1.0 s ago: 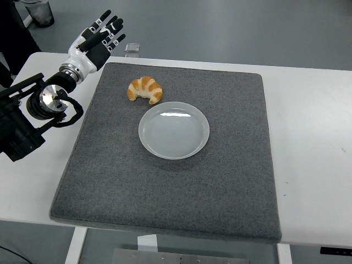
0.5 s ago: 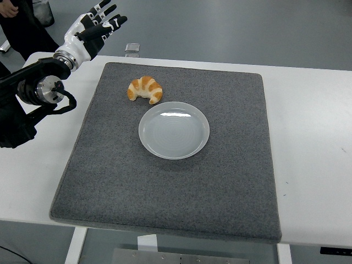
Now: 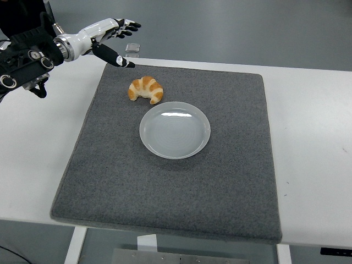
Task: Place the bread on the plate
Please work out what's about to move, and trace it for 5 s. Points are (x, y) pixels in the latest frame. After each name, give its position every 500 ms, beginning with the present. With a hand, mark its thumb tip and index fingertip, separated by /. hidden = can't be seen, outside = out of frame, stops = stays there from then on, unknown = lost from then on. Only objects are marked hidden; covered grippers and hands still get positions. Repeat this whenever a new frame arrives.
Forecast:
croissant: (145, 90) (145, 90) (145, 90) (145, 90) (145, 90) (145, 89) (148, 73) (164, 28) (196, 59) (179, 109) (171, 132)
five-fingered robot hand: (134, 66)/(141, 26) (132, 71)/(149, 36) (149, 95)/(165, 64) (147, 106)/(164, 77) (146, 102)/(161, 84) (147, 100)/(158, 84) (150, 83)/(161, 66) (166, 39)/(180, 21) (193, 71)/(214, 59) (176, 118)/(197, 112) (168, 139)/(188, 135)

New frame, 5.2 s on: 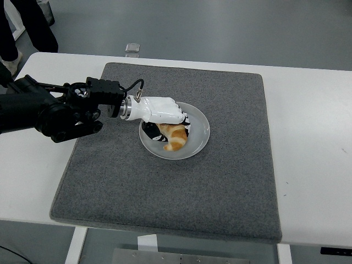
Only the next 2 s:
five-fingered robot hand: (167, 140)/(187, 136) (169, 140)/(189, 135) (171, 139)/(206, 123) (187, 89)/(223, 49) (180, 25)/(188, 3)

